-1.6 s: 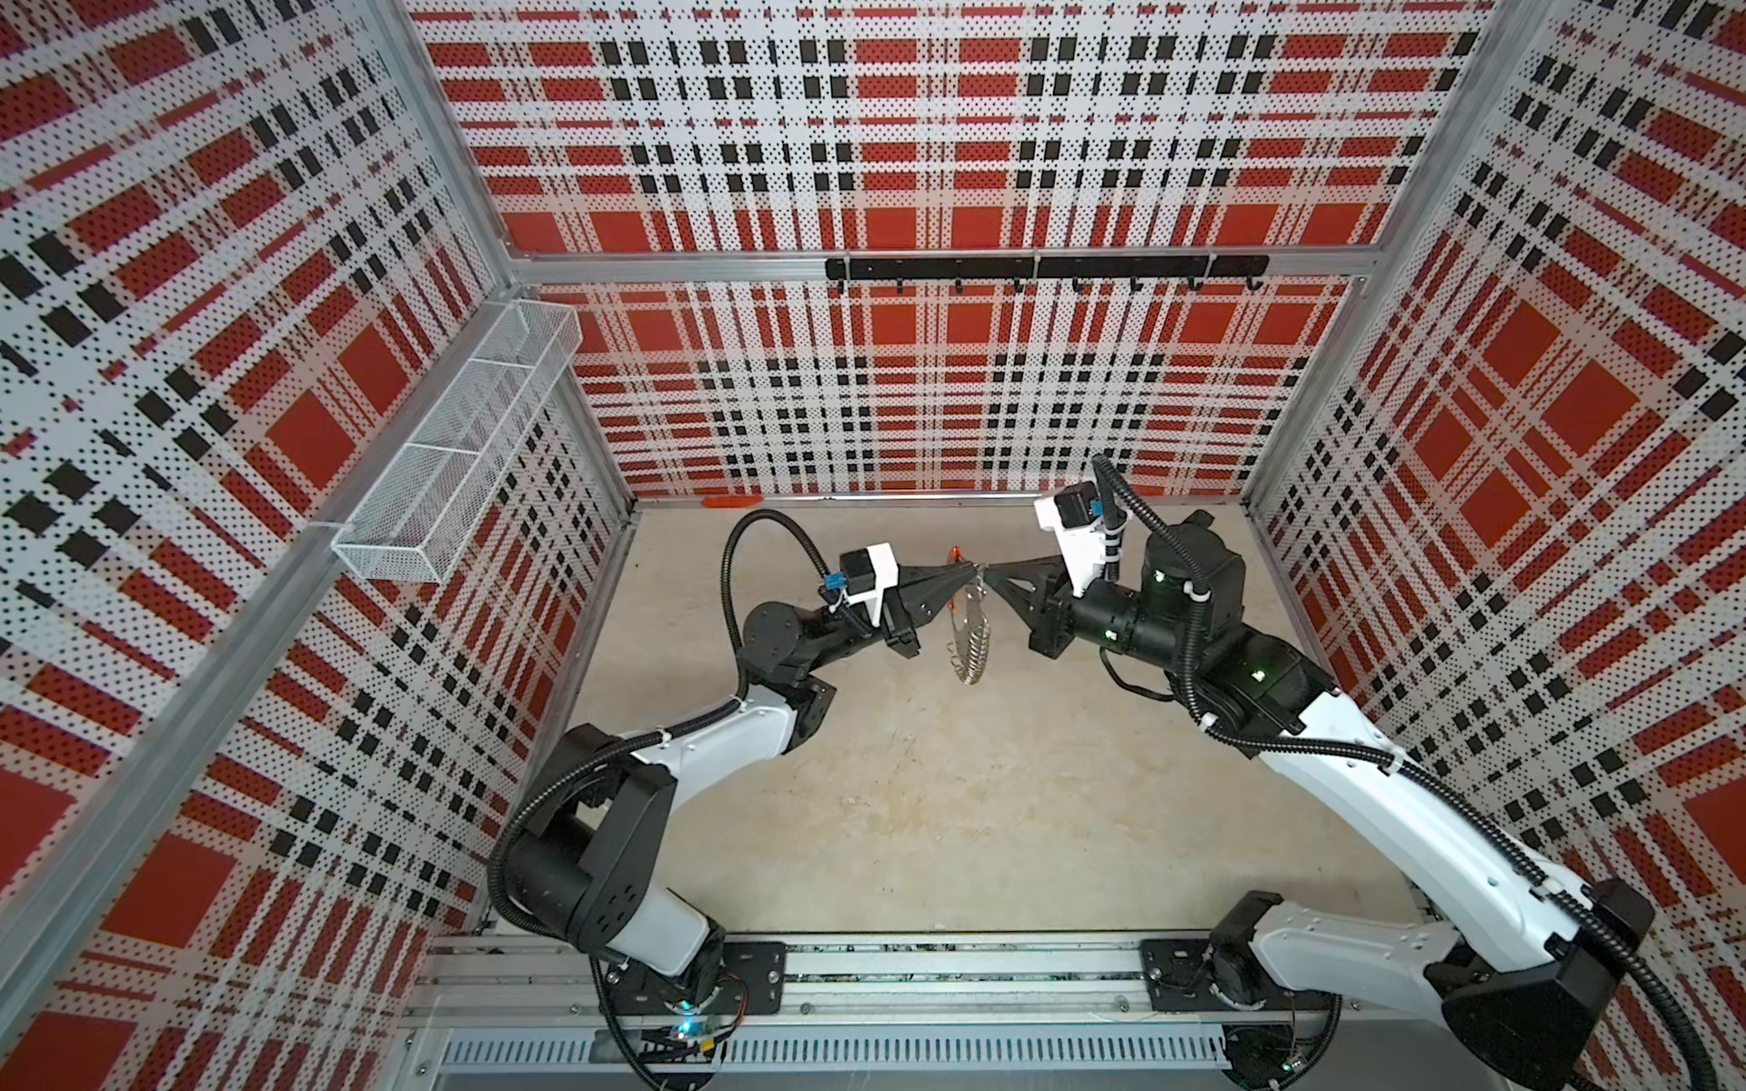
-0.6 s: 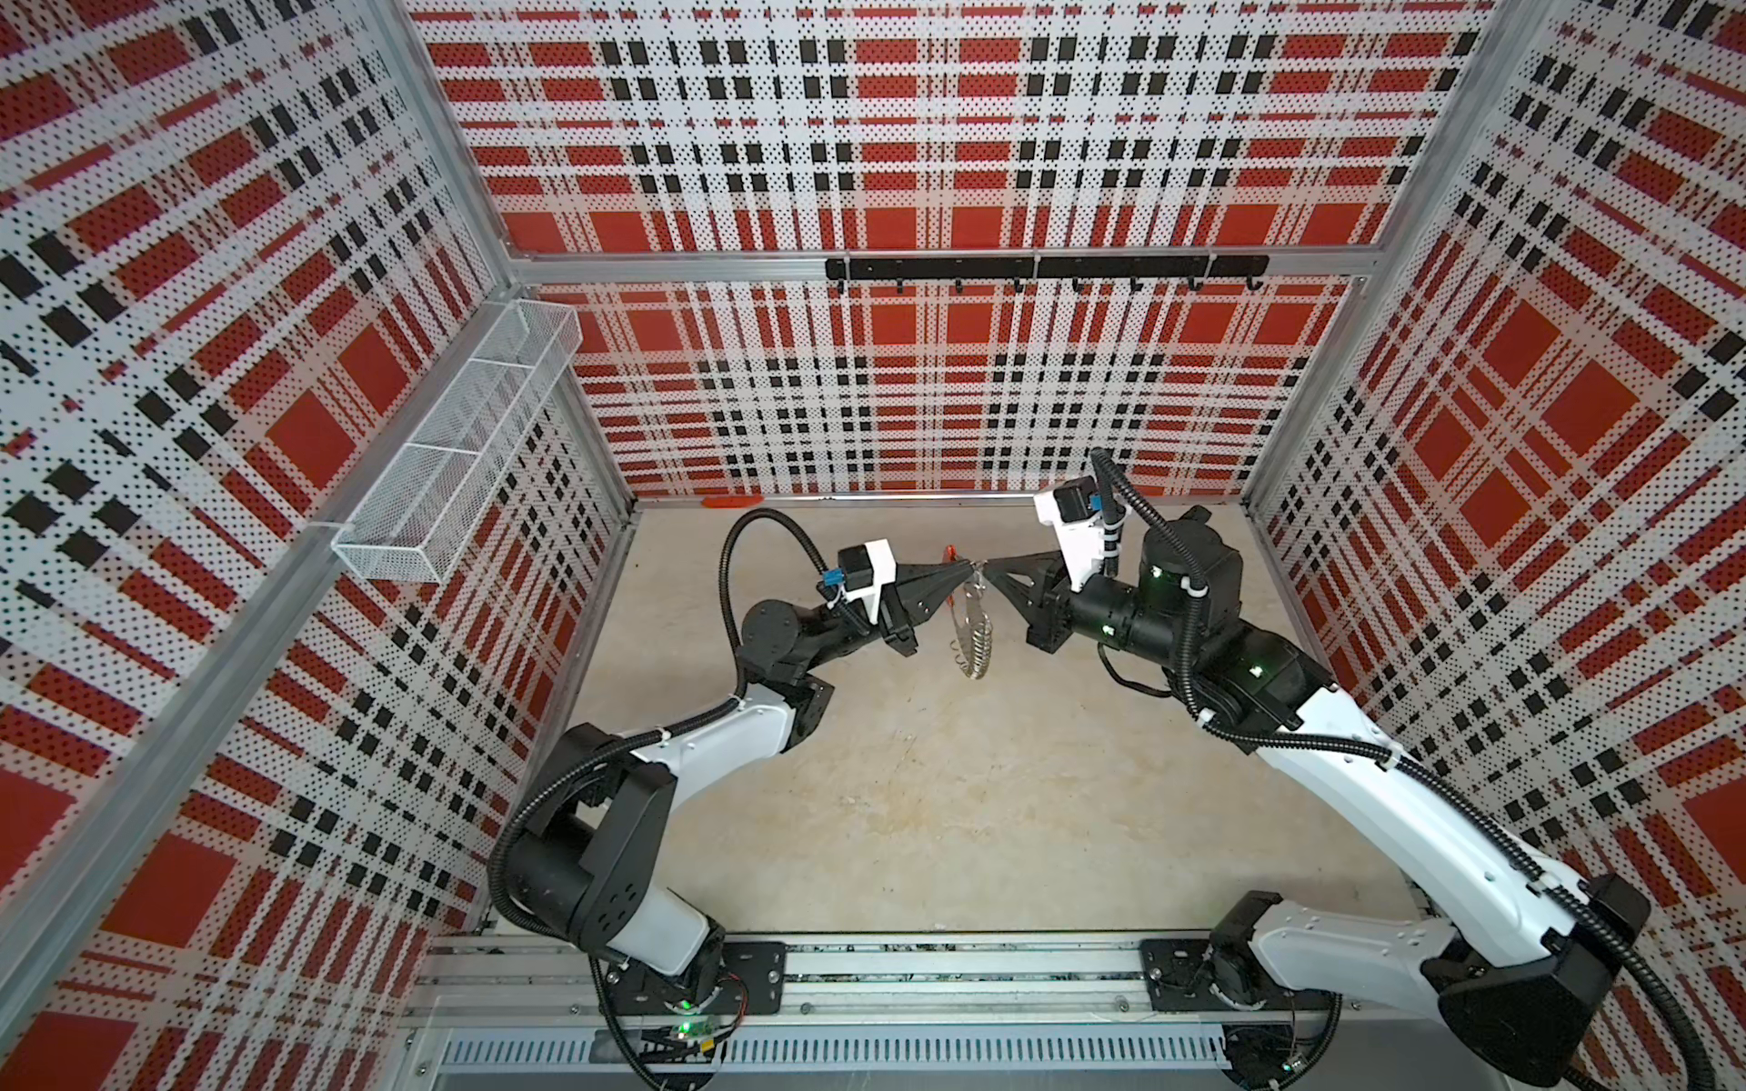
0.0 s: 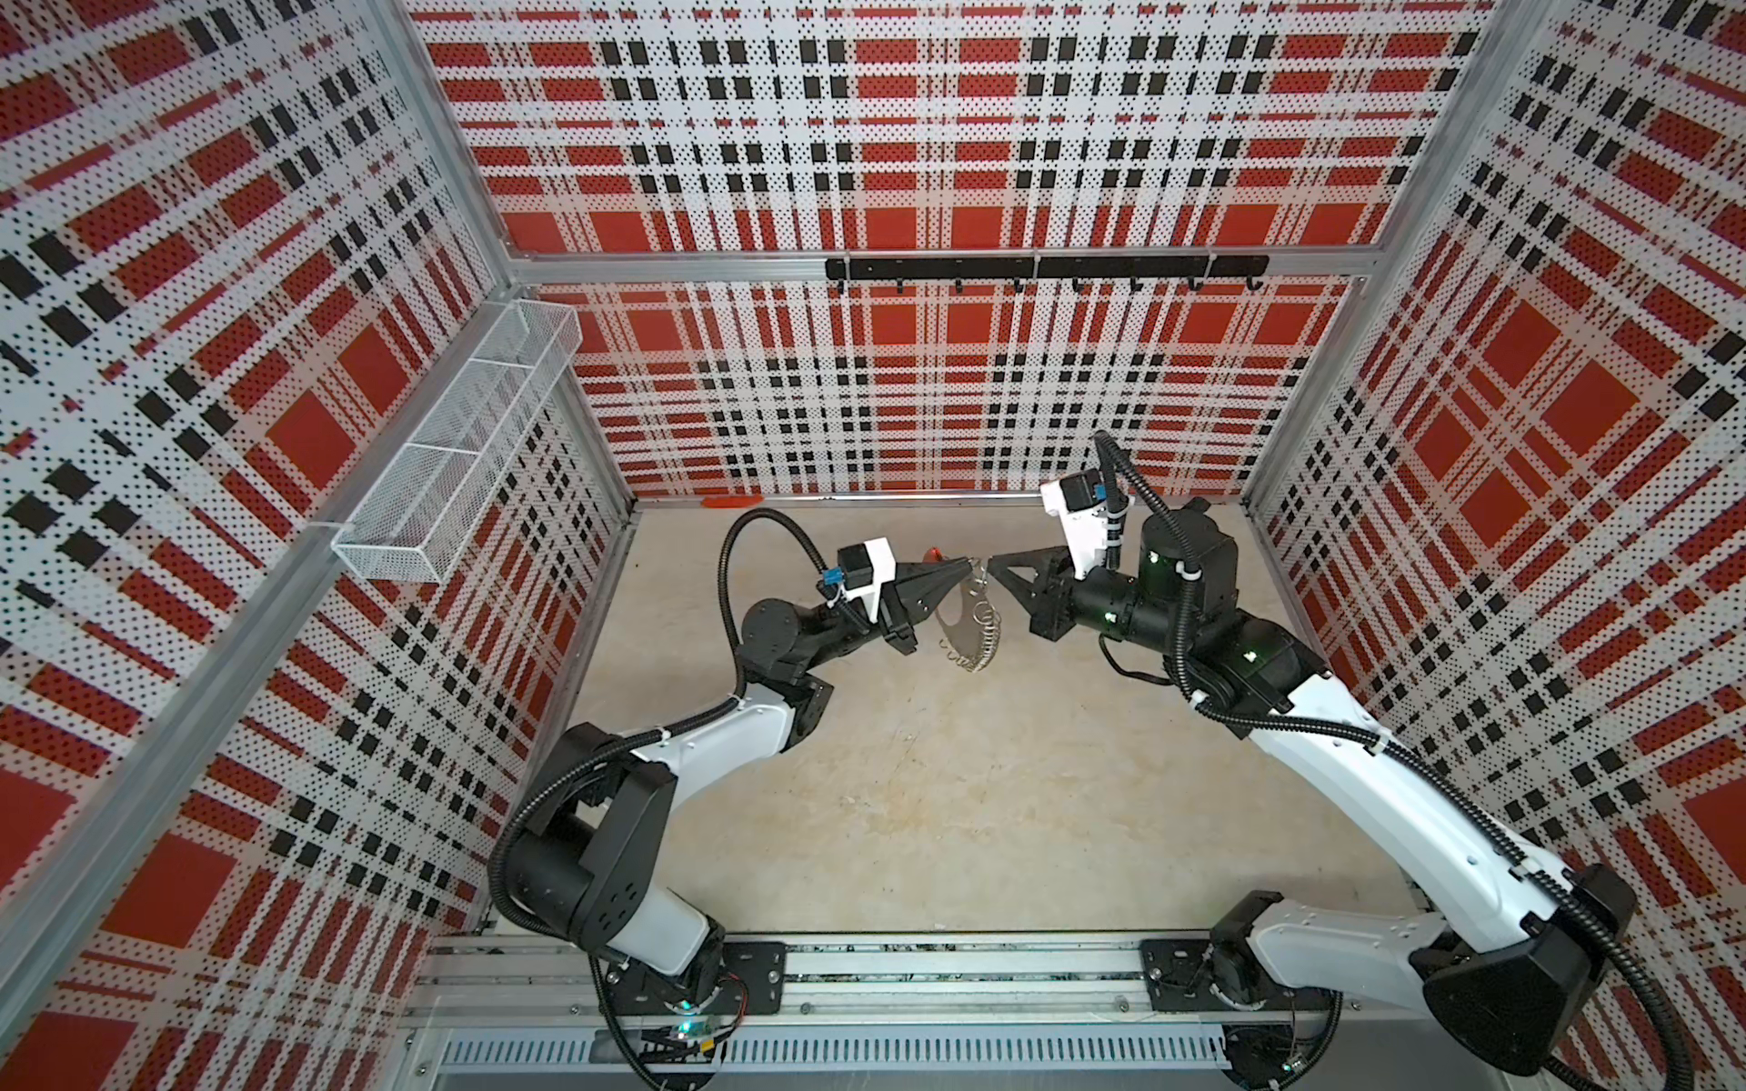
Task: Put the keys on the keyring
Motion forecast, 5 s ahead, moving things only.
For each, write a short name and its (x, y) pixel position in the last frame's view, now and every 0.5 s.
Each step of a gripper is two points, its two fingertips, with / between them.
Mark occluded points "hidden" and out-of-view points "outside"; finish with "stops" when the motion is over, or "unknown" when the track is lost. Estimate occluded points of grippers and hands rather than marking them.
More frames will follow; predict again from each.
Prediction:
robot's left gripper: (970, 567)/(970, 568) (969, 569)/(969, 570) (973, 567)/(973, 567) (986, 543)/(986, 544) (980, 527)/(981, 527) stops

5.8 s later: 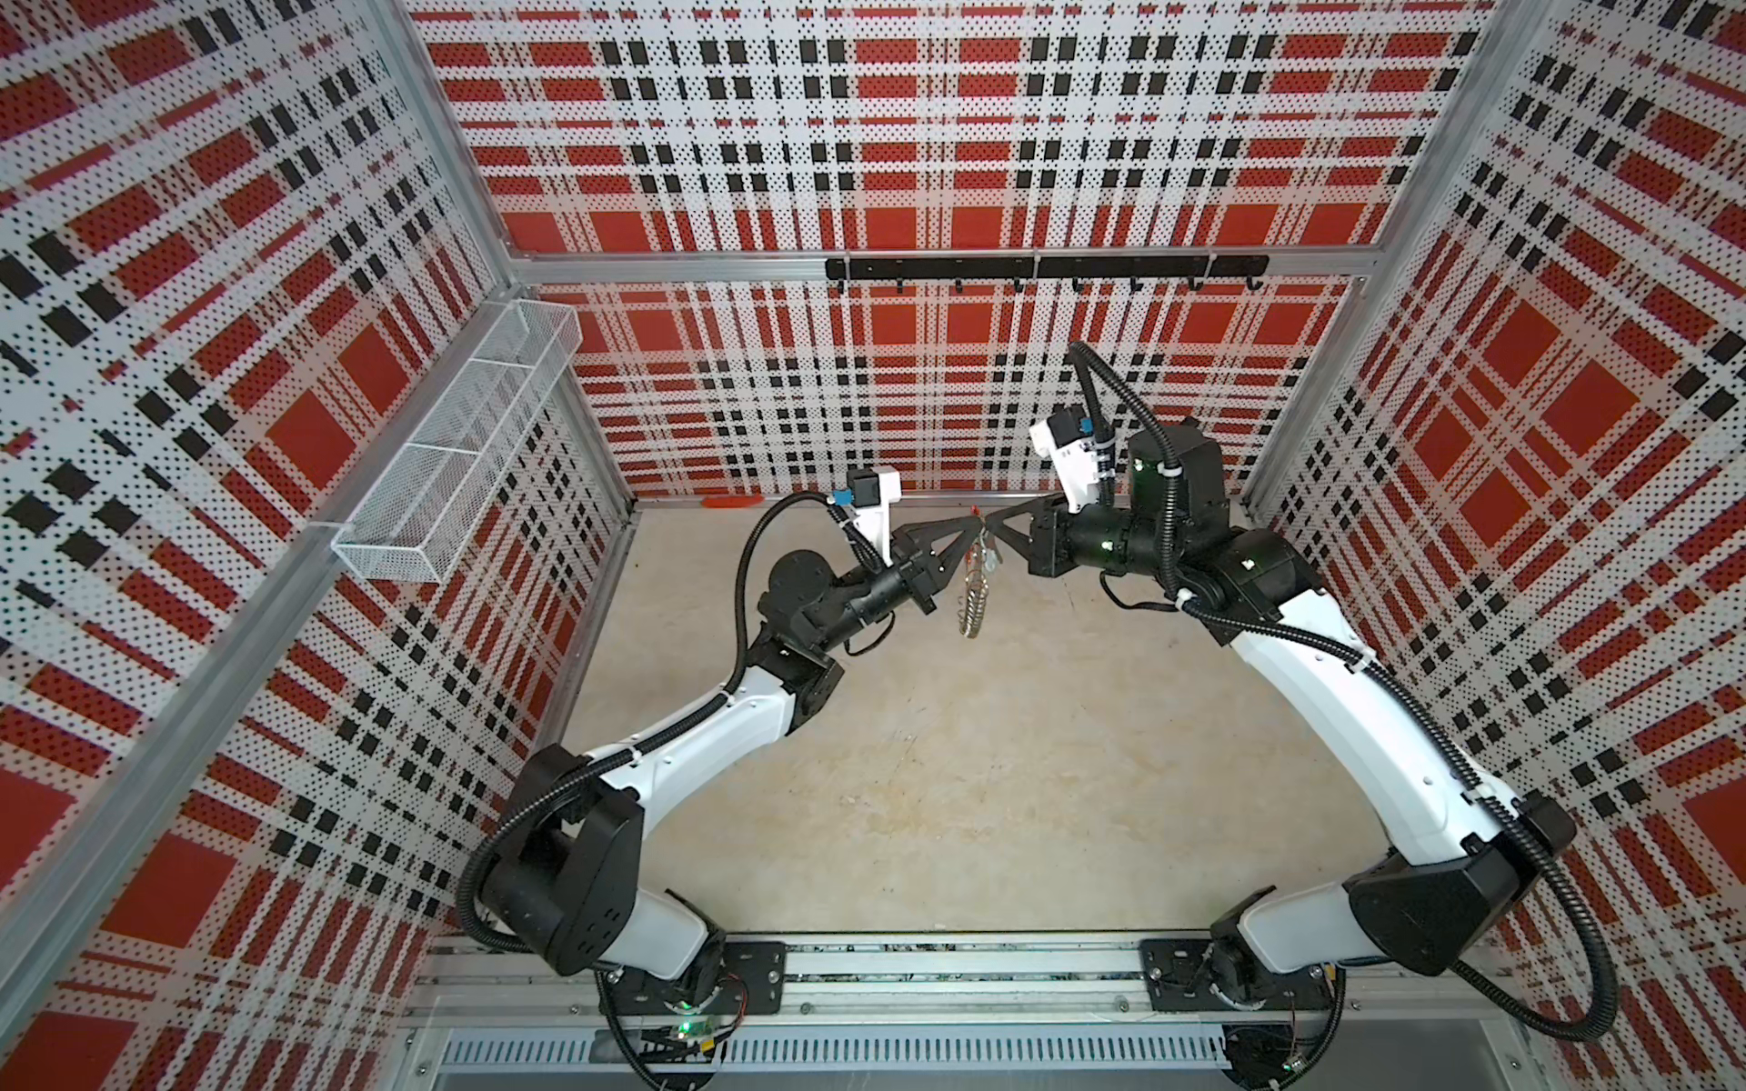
robot's right gripper: (986, 522)/(987, 522) (992, 533)/(993, 533) (992, 557)/(992, 557) (1006, 546)/(1007, 546) (1004, 533)/(1005, 533) (1001, 533)/(1001, 533) (991, 537)/(992, 536) (990, 541)/(990, 541) (995, 548)/(995, 548) (1005, 547)/(1005, 547) (1045, 535)/(1045, 535)

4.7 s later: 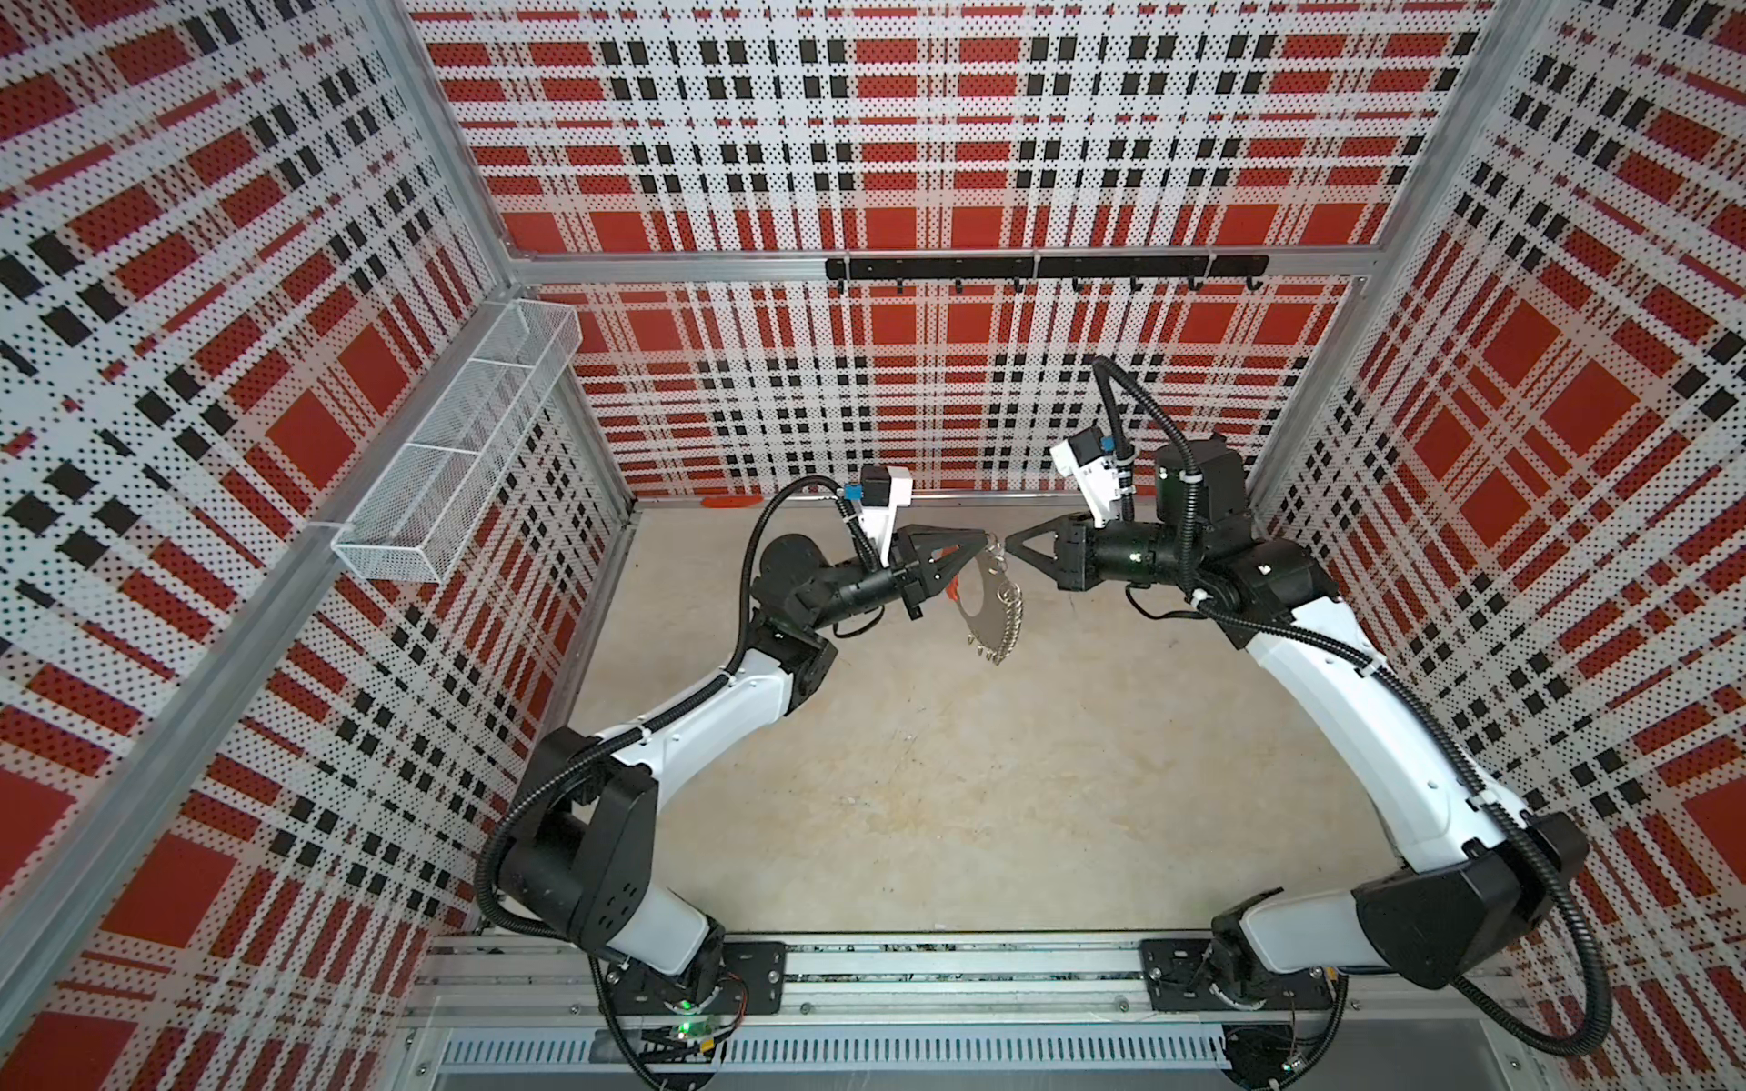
robot's left gripper: (983, 536)/(983, 537) (984, 548)/(984, 548) (980, 570)/(980, 571) (990, 578)/(990, 579) (989, 575)/(990, 576) (986, 574)/(986, 574) (985, 570)/(986, 570) (986, 565)/(986, 566) (985, 551)/(985, 551) (976, 526)/(976, 526) (967, 515)/(967, 516)
robot's right gripper: (1009, 543)/(1009, 543) (1040, 533)/(1040, 533) (1008, 581)/(1009, 581) (1001, 580)/(1002, 580) (999, 573)/(1000, 573) (996, 573)/(997, 573) (1000, 572)/(1001, 572) (1004, 569)/(1004, 569) (1030, 540)/(1043, 535) (1005, 529)/(1014, 522) (1000, 518)/(1007, 510)

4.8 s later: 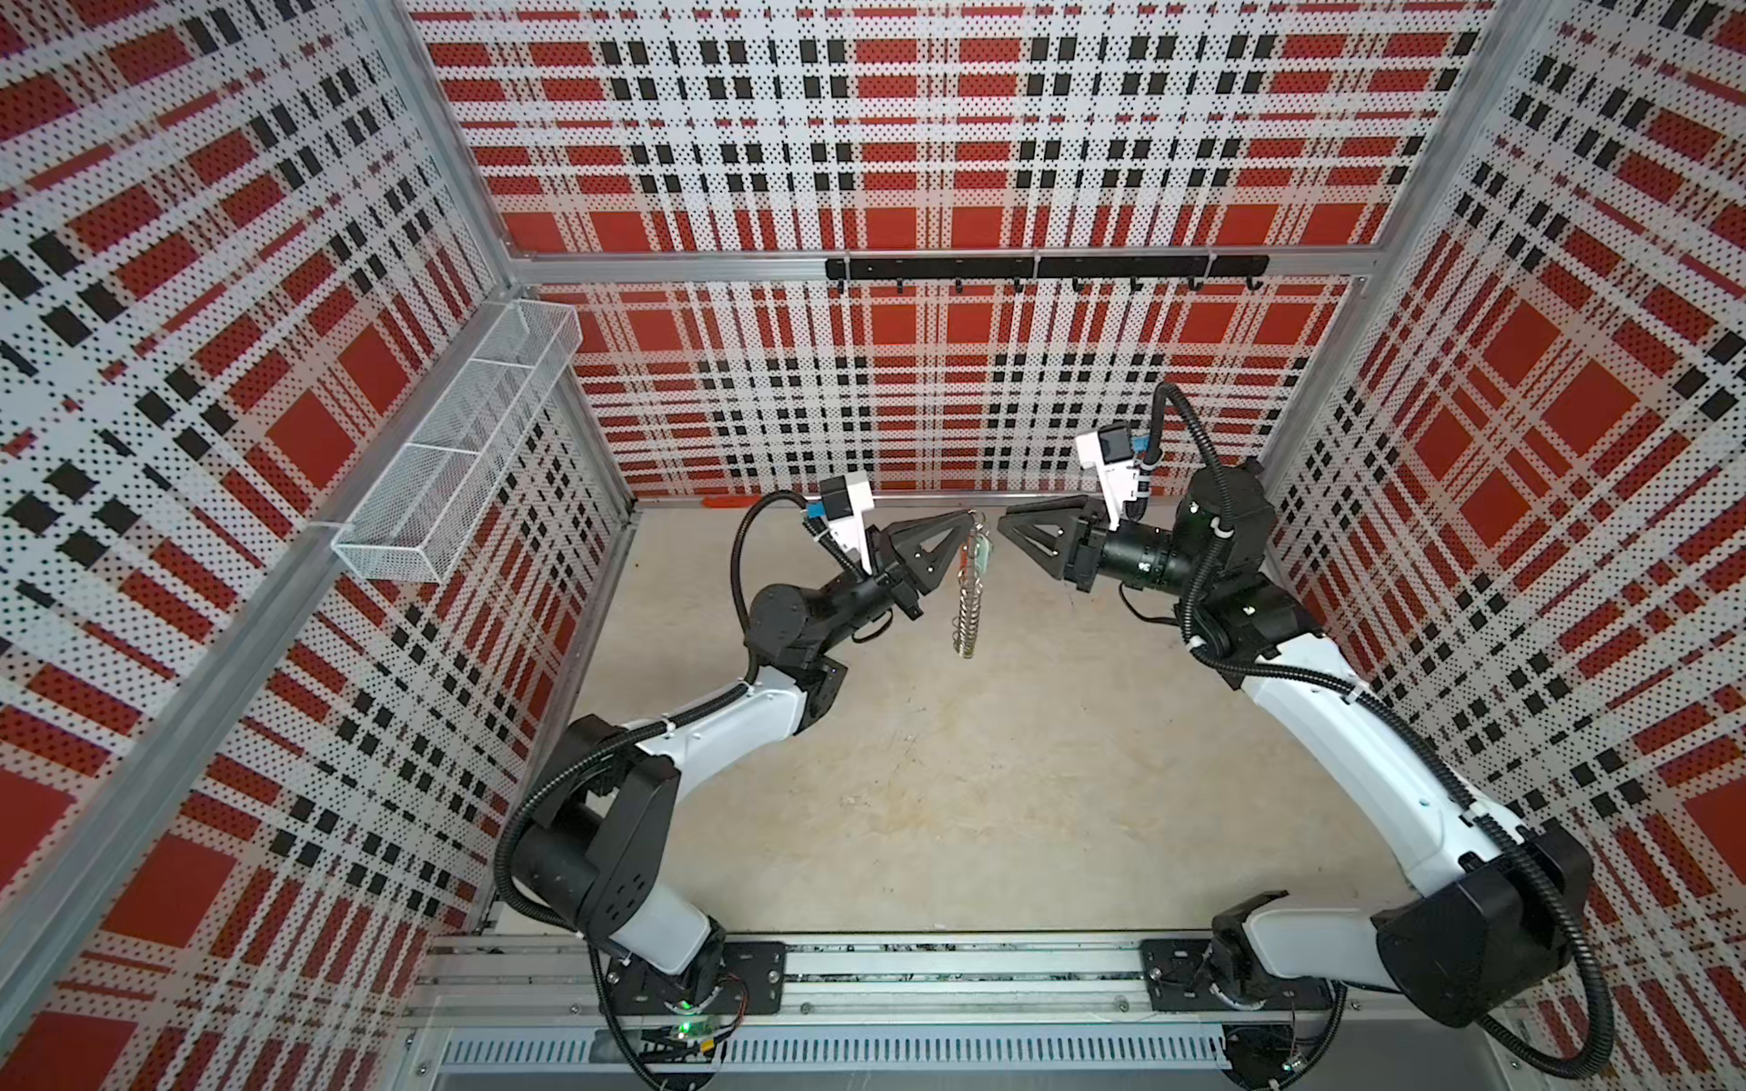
robot's left gripper: (968, 516)/(968, 516) (968, 516)/(968, 516) (969, 517)/(969, 518) (961, 510)/(967, 521) (963, 526)/(972, 543) (977, 567)/(981, 583) (986, 566)/(988, 579) (991, 569)/(991, 571) (987, 578)/(987, 579) (987, 559)/(988, 559) (990, 541)/(990, 542)
robot's right gripper: (1002, 522)/(1009, 514) (986, 525)/(991, 516) (976, 524)/(979, 519) (978, 519)/(978, 519) (1004, 552)/(1004, 551) (1000, 565)/(1000, 564) (997, 569)/(997, 569) (997, 571)/(997, 571) (992, 579)/(994, 574) (1042, 527)/(1055, 510) (1022, 531)/(1024, 518)

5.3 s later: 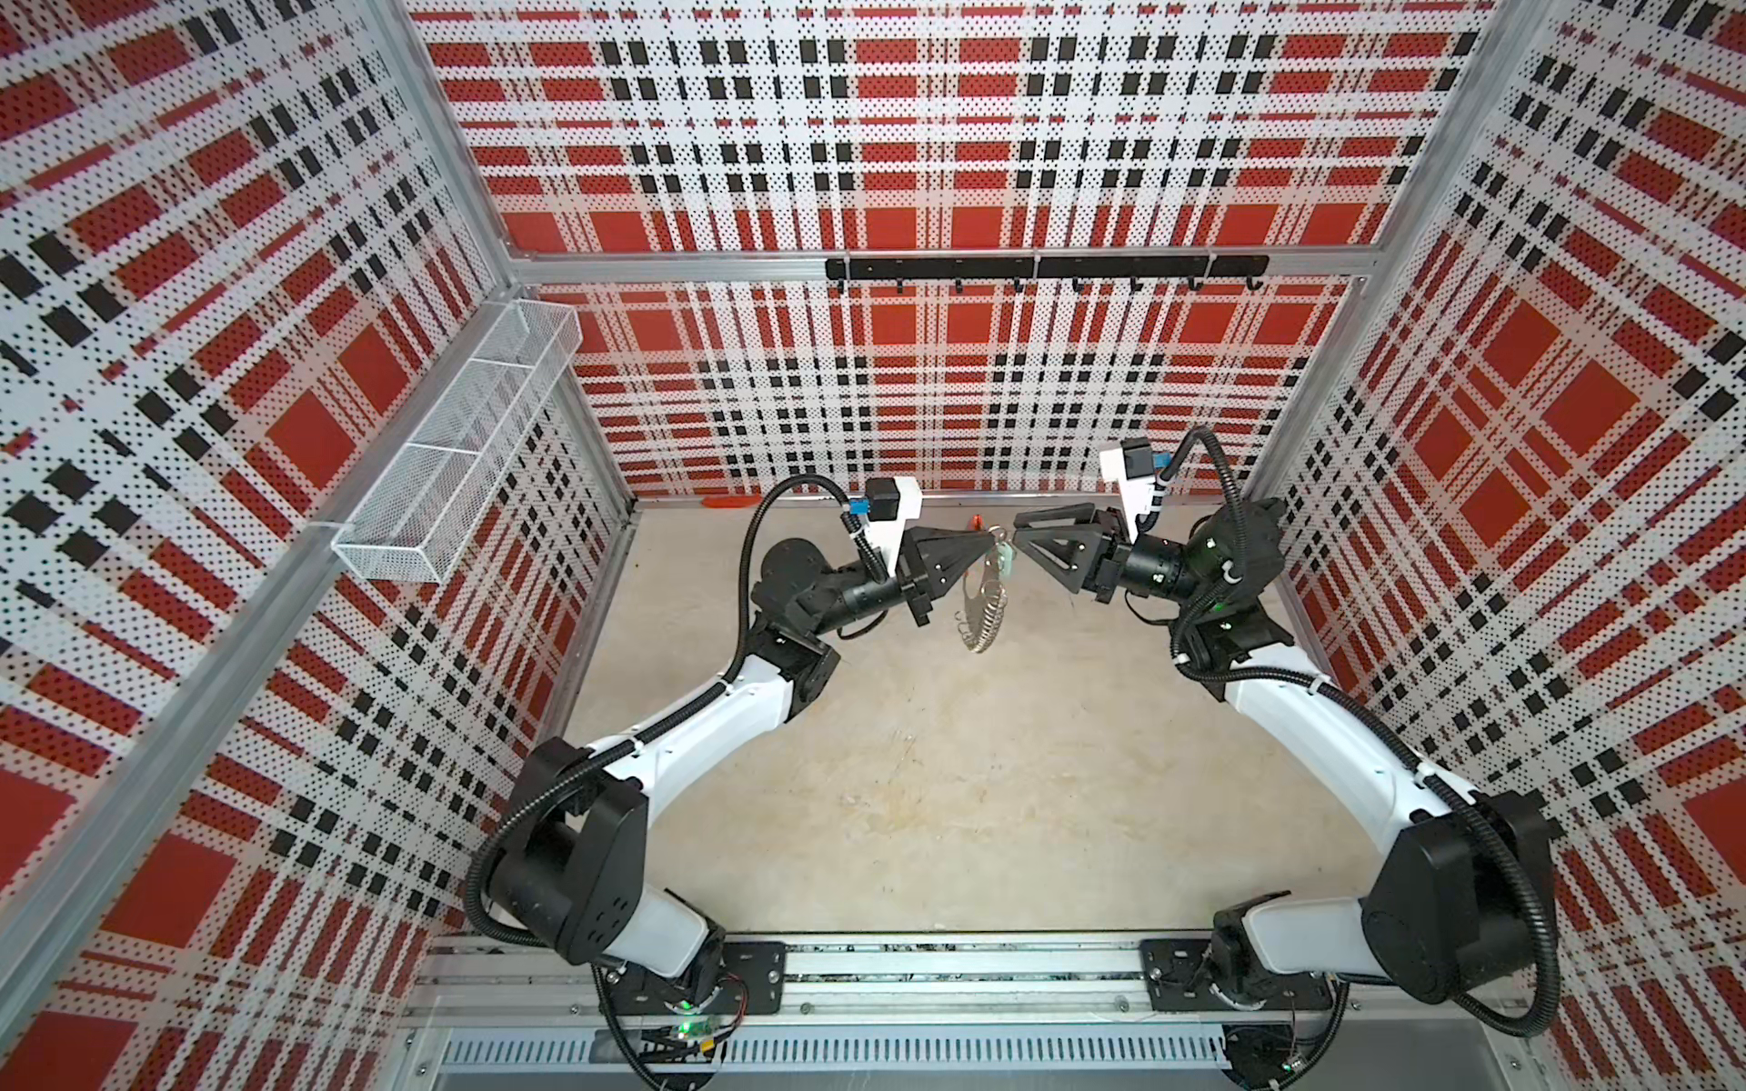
robot's left gripper: (989, 537)/(989, 538) (987, 534)/(987, 534) (985, 533)/(985, 533) (987, 530)/(987, 530) (989, 529)/(989, 530) (989, 529)/(989, 529) (988, 528)/(988, 528) (987, 526)/(987, 527) (964, 541)/(976, 566) (987, 553)/(993, 576) (994, 552)/(998, 568)
robot's right gripper: (1015, 536)/(1015, 522) (1003, 539)/(1003, 533) (1005, 538)/(1006, 536) (995, 545)/(996, 542) (1002, 554)/(1007, 540) (1021, 524)/(1026, 508) (1000, 529)/(1003, 520) (995, 528)/(995, 527) (1015, 530)/(1016, 530) (1014, 560)/(1015, 559) (1007, 566)/(1007, 565)

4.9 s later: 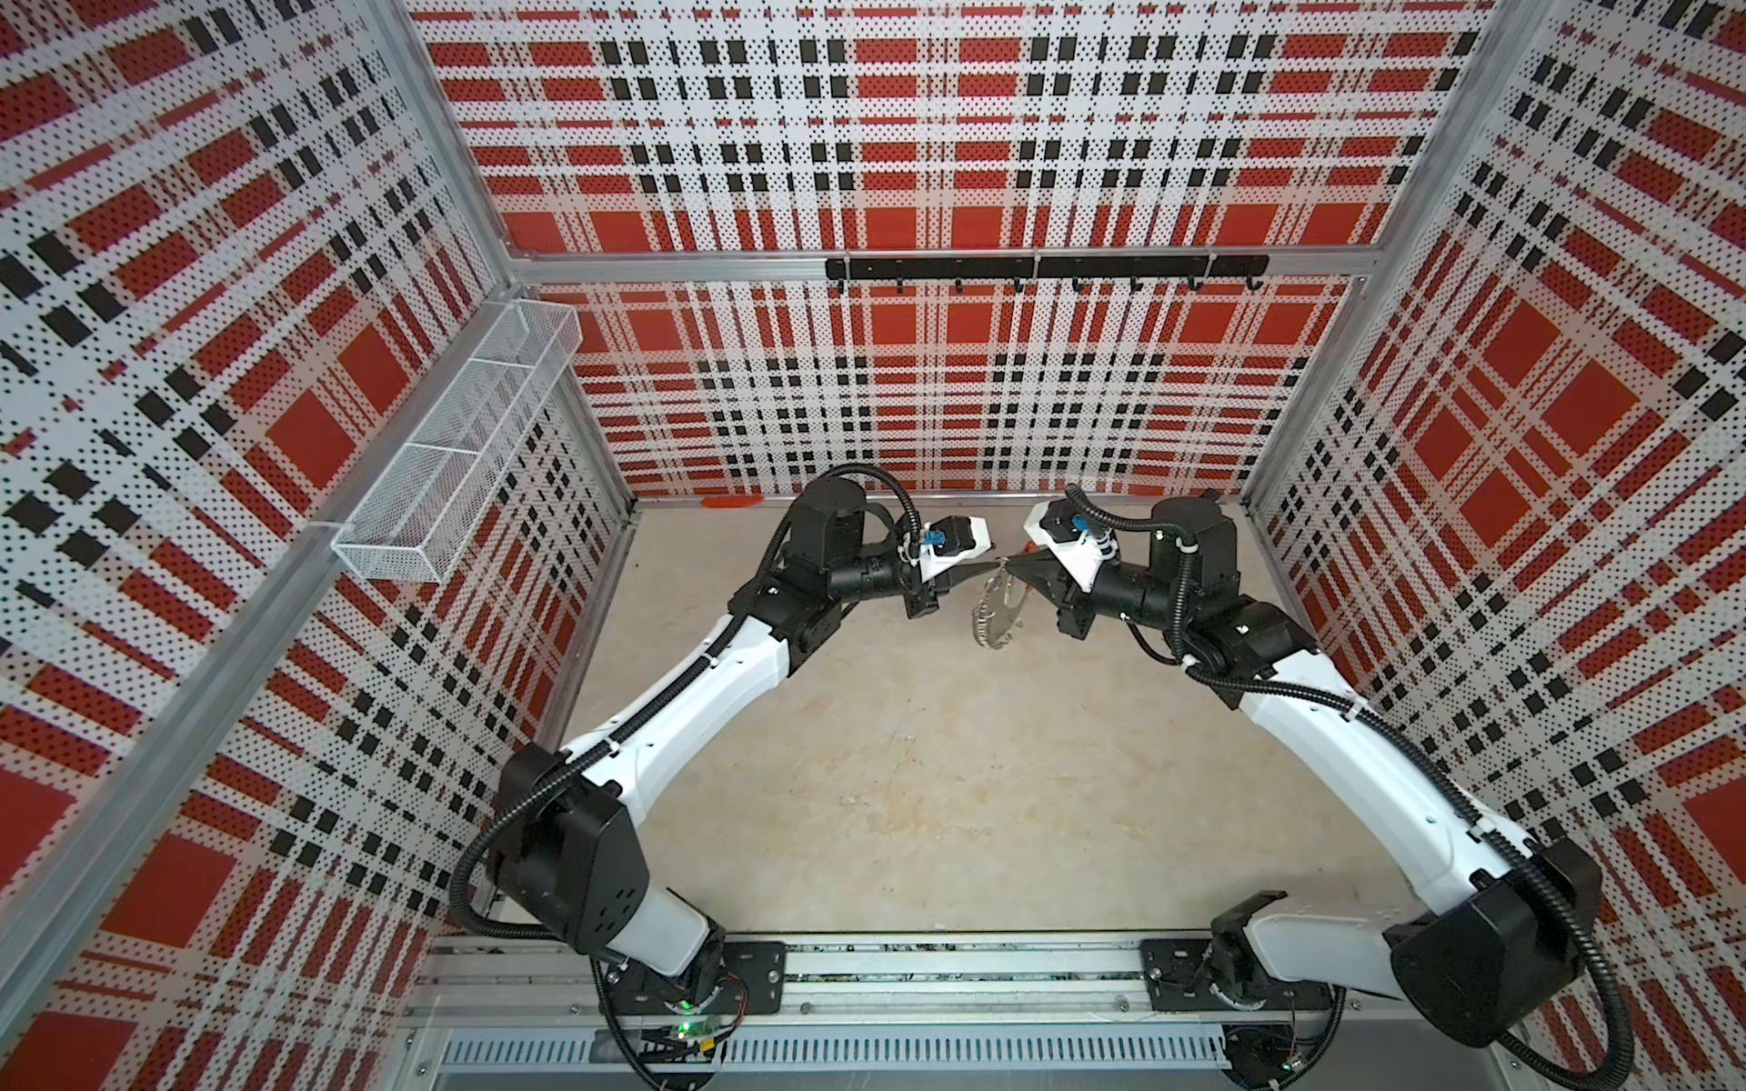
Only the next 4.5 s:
key with light blue tag: hidden hidden hidden (1018, 606) (1014, 595) (1010, 584) (1007, 575) stops
robot's right gripper: (1007, 566)/(1008, 565) (1003, 569)/(1004, 568) (1004, 570)/(1004, 569) (1017, 569)/(1035, 546) (1022, 546)/(1037, 533) (1028, 549)/(1036, 538) (1017, 552)/(1021, 541) stops

